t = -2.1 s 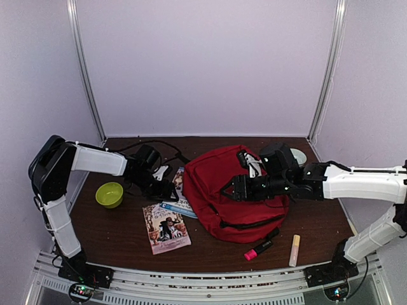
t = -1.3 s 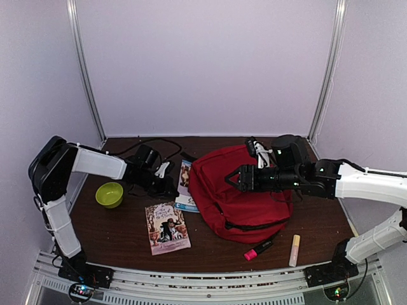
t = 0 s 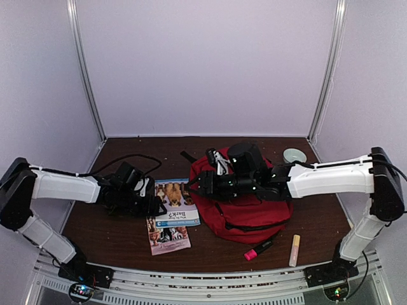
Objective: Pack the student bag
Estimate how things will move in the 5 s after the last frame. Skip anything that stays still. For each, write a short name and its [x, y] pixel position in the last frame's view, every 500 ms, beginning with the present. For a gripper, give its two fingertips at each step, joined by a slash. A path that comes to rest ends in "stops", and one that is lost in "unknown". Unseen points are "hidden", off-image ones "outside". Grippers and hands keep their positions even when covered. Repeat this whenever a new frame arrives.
blue and white dog book: [176, 203] [179, 203] [184, 202] [183, 203] [176, 208] [171, 212] [171, 212] [171, 212] [171, 212] [163, 203] [162, 201]
pink Taming of the Shrew book: [168, 228] [168, 228] [168, 228] [168, 228] [168, 228] [168, 228] [168, 228] [168, 228] [172, 226] [174, 226] [176, 227]
left gripper: [166, 213]/[167, 210] [169, 210]/[170, 206] [170, 209]/[170, 206] [163, 211]/[164, 207] [152, 221]/[152, 218] [143, 227]/[144, 223] [138, 217]/[139, 214] [150, 225]/[151, 221] [156, 220]/[157, 217] stops
right gripper: [184, 188]/[186, 184] [177, 194]/[180, 189] [176, 174]/[180, 170] [171, 168]/[172, 164] [190, 192]/[185, 184] [193, 209]/[188, 197] [182, 201]/[185, 196] [180, 215]/[182, 207] [179, 211]/[181, 205] [166, 193]/[169, 189] [156, 192]/[159, 187]

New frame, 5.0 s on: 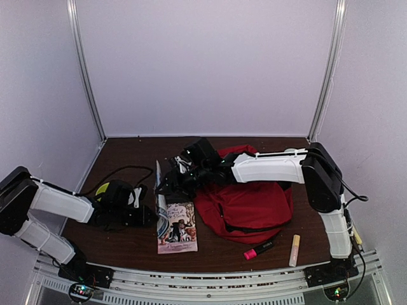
blue and white dog book: [162, 201] [177, 182] [199, 152] [272, 146] [306, 160] [308, 159] [289, 173] [270, 219] [251, 202] [238, 190] [241, 200]
left gripper: [158, 220]/[158, 217] [154, 211]/[155, 208] [149, 196]/[150, 193] [217, 200]/[221, 197] [254, 233]/[263, 230] [226, 217]/[228, 214] [215, 163]/[219, 160] [221, 169]/[224, 166] [221, 176]/[224, 173] [222, 183]/[225, 181] [221, 191]/[224, 189]
right gripper: [155, 192]/[158, 187] [173, 179]/[176, 175] [200, 155]/[203, 152] [275, 151]/[278, 149] [308, 166]/[311, 164] [310, 164]/[313, 162] [293, 178]/[296, 176] [273, 221]/[276, 219] [251, 200]/[254, 197] [239, 178]/[241, 174] [251, 178]/[252, 172]

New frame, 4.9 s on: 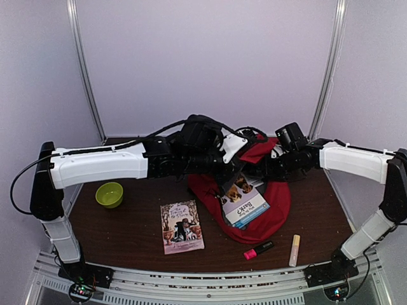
red backpack: [242, 191] [246, 193] [244, 194] [242, 194] [240, 193] [233, 199] [228, 203] stops
blue and white dog book: [240, 199] [242, 202] [238, 197] [226, 183] hidden hidden hidden [218, 194] hidden hidden hidden
pink Taming of the Shrew book: [182, 227] [182, 227] [182, 227] [182, 227] [182, 227] [175, 227] [163, 223] stops
left gripper: [221, 191]/[224, 189] [222, 191]/[225, 189] [222, 188]/[226, 186] [220, 185]/[224, 182] [204, 203]/[209, 195] [177, 240]/[177, 229] [168, 242]/[169, 233] [162, 243]/[164, 234] [155, 245]/[157, 236] [154, 242]/[157, 234] [156, 239]/[158, 231]
right gripper: [245, 174]/[245, 168] [264, 201]/[265, 195] [260, 214]/[262, 210] [241, 192]/[245, 188] [251, 207]/[254, 203] [217, 238]/[220, 234] [228, 231]/[231, 227] [236, 220]/[240, 215] [200, 225]/[205, 218] [159, 239]/[157, 225] [161, 228]/[161, 219]

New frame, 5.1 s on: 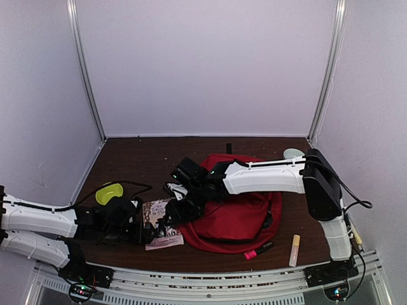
red backpack: [230, 203] [242, 199] [254, 195] [262, 193] stops
pink Taming of the Shrew book: [163, 223] [164, 223] [165, 223] [165, 221] [163, 219] [160, 216] [175, 185] [198, 131] [224, 148] [241, 147] [248, 160]
left gripper: [156, 238]/[158, 231] [155, 239]/[157, 232] [155, 240]/[157, 233] [155, 240]/[157, 233] [156, 238]/[157, 231] [156, 236]/[157, 229] [153, 217]/[153, 211] [148, 187]/[147, 182] [212, 186]/[200, 167] [224, 178]/[222, 174] [230, 191]/[226, 188]
right gripper: [162, 226]/[162, 219] [168, 225]/[167, 217] [174, 225]/[171, 215] [174, 223]/[172, 215] [164, 219]/[165, 216] [155, 216]/[159, 217] [169, 191]/[173, 189] [194, 144]/[198, 142] [222, 165]/[226, 163] [244, 172]/[249, 166] [268, 185]/[278, 166]

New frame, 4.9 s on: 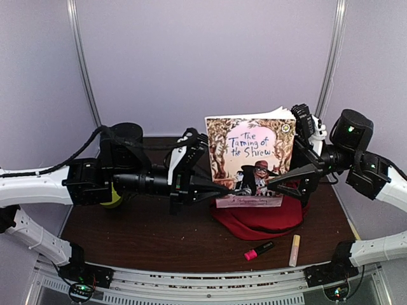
red backpack: [261, 193] [261, 193] [261, 193] [261, 193] [261, 193] [261, 193] [260, 192] [236, 190] [207, 193] [200, 194] [199, 194]
pink Taming of the Shrew book: [250, 159] [238, 164] [233, 162] [235, 156] [237, 150] [280, 156] [288, 168] [272, 156] [260, 142] [263, 151] [262, 169]
left gripper: [231, 192]/[228, 189] [220, 188]/[217, 185] [217, 185]/[214, 182] [219, 185]/[217, 181] [224, 184]/[214, 168] [220, 204]/[223, 196] [221, 206]/[223, 202] [217, 211]/[223, 205] [216, 215]/[228, 205] [214, 224]/[223, 219] [201, 212]/[205, 209]
right gripper: [267, 185]/[278, 166] [274, 183]/[277, 161] [269, 179]/[269, 163] [256, 170]/[263, 159] [252, 160]/[257, 158] [283, 160]/[286, 158] [289, 171]/[292, 169] [272, 159]/[275, 157] [263, 144]/[266, 142] [266, 154]/[270, 152] [266, 170]/[270, 168]

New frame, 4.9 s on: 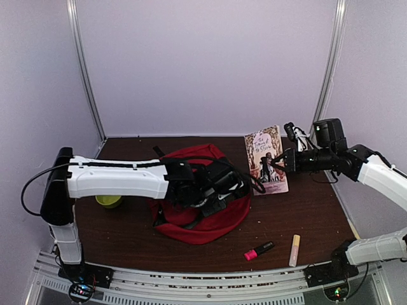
pink Taming of the Shrew book: [266, 161] [244, 202] [212, 210] [188, 197] [185, 200] [181, 203] hidden hidden hidden hidden hidden
left gripper: [203, 216]/[207, 213] [193, 193]/[197, 190] [188, 180]/[192, 179] [188, 182]/[192, 181] [188, 183]/[192, 181] [189, 183]/[193, 181] [189, 187]/[193, 185] [182, 185]/[193, 176] [167, 186]/[179, 174] [164, 200]/[168, 195] [172, 217]/[176, 210]
right gripper: [270, 163]/[273, 161] [250, 202]/[253, 199] [217, 205]/[220, 202] [195, 188]/[198, 185] [194, 202]/[197, 199] [193, 215]/[196, 212] [196, 193]/[198, 189] [218, 191]/[220, 186] [239, 202]/[241, 197] [242, 203]/[244, 198] [245, 184]/[246, 179]

